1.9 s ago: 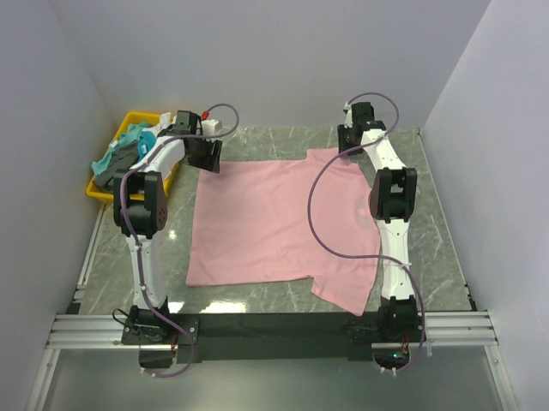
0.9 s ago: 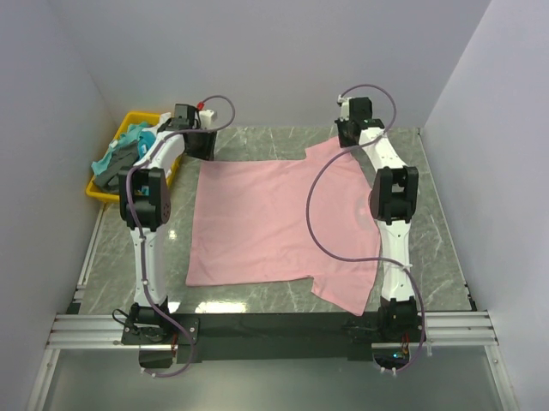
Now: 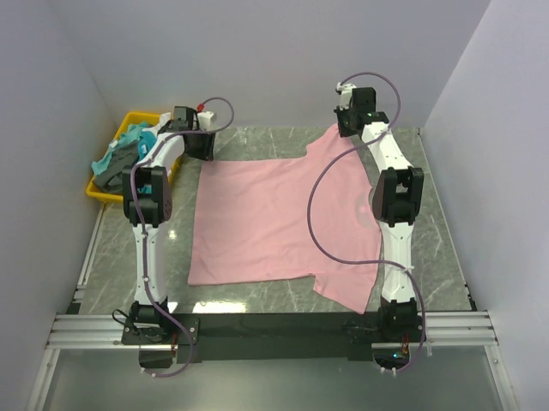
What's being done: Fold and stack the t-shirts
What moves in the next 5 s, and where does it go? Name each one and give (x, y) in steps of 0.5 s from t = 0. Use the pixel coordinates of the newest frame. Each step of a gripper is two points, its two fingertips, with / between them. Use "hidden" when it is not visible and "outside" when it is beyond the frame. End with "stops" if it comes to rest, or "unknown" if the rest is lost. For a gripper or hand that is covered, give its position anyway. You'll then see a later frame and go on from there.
pink t-shirt: (287, 220) (287, 220) (287, 219) (287, 220) (286, 229) (285, 235) stops
robot's left gripper: (205, 157)/(213, 159) (209, 160)/(211, 161) (208, 158)/(208, 158) (205, 162)/(205, 162) (201, 181)/(201, 181) (199, 194)/(199, 194) (198, 195)/(198, 195) (197, 197)/(197, 197) (196, 203)/(196, 203) (195, 201)/(195, 201) (193, 204)/(197, 208)
robot's right gripper: (339, 131)/(339, 131) (339, 131)/(339, 131) (341, 130)/(341, 130) (345, 134)/(345, 134) (348, 154)/(348, 154) (347, 183)/(347, 183) (348, 182)/(348, 182) (349, 189)/(349, 189) (348, 202)/(348, 202) (349, 197)/(349, 197) (349, 208)/(350, 207)

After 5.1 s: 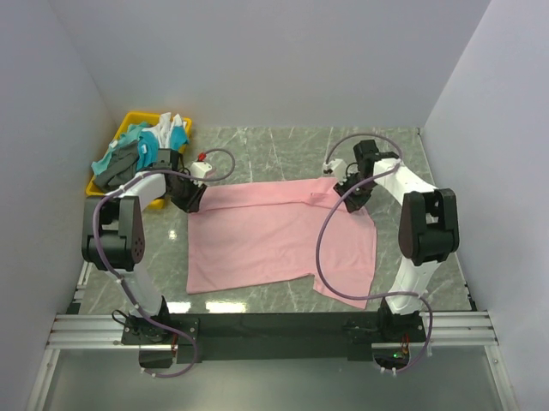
pink t-shirt: (284, 237) (284, 237) (284, 237) (284, 237) (284, 237) (281, 234) (275, 226) (271, 220) (271, 219) (272, 214) (272, 213)
robot's left gripper: (193, 205)/(198, 210) (193, 199)/(202, 205) (193, 199)/(202, 205) (193, 199)/(202, 205) (191, 196)/(200, 200) (196, 201)/(204, 203) (194, 175)/(203, 177) (187, 179)/(198, 182) (191, 213)/(200, 215) (195, 202)/(205, 204) (188, 223)/(200, 233)
robot's right gripper: (349, 211)/(351, 209) (332, 184)/(333, 183) (326, 196)/(326, 196) (319, 220)/(319, 220) (336, 175)/(337, 174) (346, 186)/(346, 186) (344, 164)/(346, 163) (338, 170)/(345, 167) (336, 198)/(339, 197) (336, 184)/(347, 180) (343, 235)/(352, 224)

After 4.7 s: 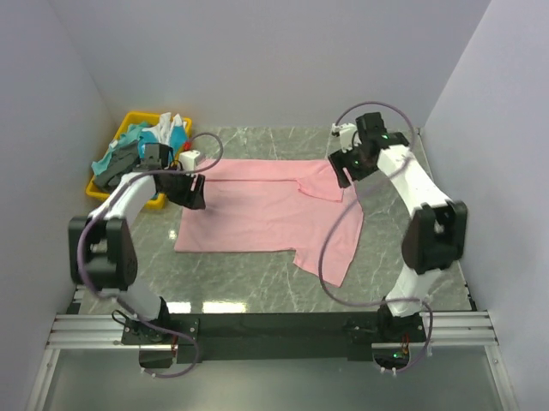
pink t-shirt: (272, 213) (272, 213) (272, 213) (272, 213) (271, 214) (271, 213) (270, 205) (269, 198) stops
robot's left gripper: (191, 201)/(205, 206) (187, 242)/(198, 252) (181, 246)/(193, 255) (180, 245)/(191, 254) (184, 246)/(184, 246) (181, 254)/(181, 254) (178, 230)/(178, 230) (181, 206)/(181, 206) (182, 203)/(182, 203) (178, 199)/(186, 203) (175, 184)/(189, 190)
robot's right gripper: (340, 186)/(357, 177) (351, 253)/(359, 243) (348, 250)/(355, 240) (344, 260)/(350, 250) (346, 257)/(346, 257) (350, 255)/(350, 255) (349, 227)/(349, 227) (342, 206)/(342, 206) (339, 199)/(339, 199) (340, 198)/(344, 195) (337, 210)/(344, 207)

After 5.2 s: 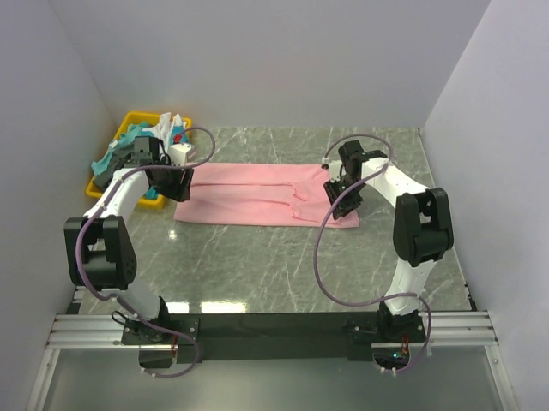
robot's right gripper: (335, 218)/(341, 216) (330, 222)/(337, 220) (335, 224)/(341, 223) (336, 225)/(341, 225) (337, 216)/(337, 216) (338, 181)/(338, 181) (336, 173)/(339, 173) (345, 166)/(348, 166) (341, 178)/(344, 178) (338, 181)/(341, 182) (343, 184)/(343, 184)

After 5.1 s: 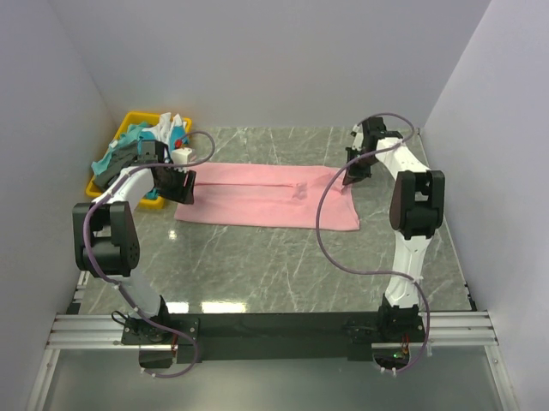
pink t-shirt: (268, 196) (273, 194) (277, 191) (279, 195) (275, 208) (274, 211) (274, 211) (273, 215) (273, 229) (274, 224) (274, 224)
robot's left gripper: (180, 198)/(194, 202) (180, 196)/(193, 200) (190, 170)/(200, 174) (201, 183)/(203, 184) (208, 237)/(210, 240) (207, 217)/(211, 220) (204, 209)/(209, 213) (205, 221)/(208, 224) (222, 250)/(225, 255) (223, 223)/(228, 229) (226, 220)/(231, 225)
robot's right gripper: (344, 184)/(344, 184) (349, 186)/(349, 186) (354, 170)/(361, 170) (354, 191)/(355, 191) (353, 196)/(353, 196) (344, 183)/(344, 183) (326, 162)/(328, 162) (339, 173)/(340, 173) (334, 186)/(334, 186) (318, 160)/(318, 160) (313, 185)/(313, 185)

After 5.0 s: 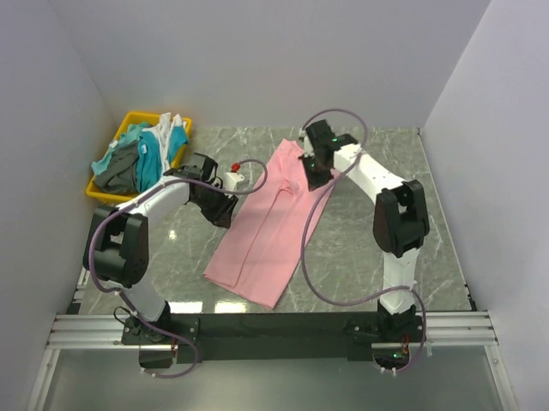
pink t-shirt: (274, 224) (273, 221) (273, 215) (279, 214) stops
robot's left gripper: (225, 221)/(230, 226) (223, 223)/(228, 229) (226, 236)/(231, 241) (249, 245)/(252, 250) (234, 249)/(239, 261) (229, 268)/(229, 286) (240, 275)/(237, 292) (241, 276)/(237, 293) (241, 284)/(241, 286) (244, 281)/(240, 296) (244, 290)/(244, 290)
robot's right gripper: (311, 189)/(311, 189) (316, 199)/(316, 199) (308, 180)/(308, 180) (308, 173)/(309, 172) (327, 197)/(335, 191) (312, 269)/(314, 259) (311, 297)/(309, 285) (316, 301)/(311, 287) (310, 291)/(310, 291) stops

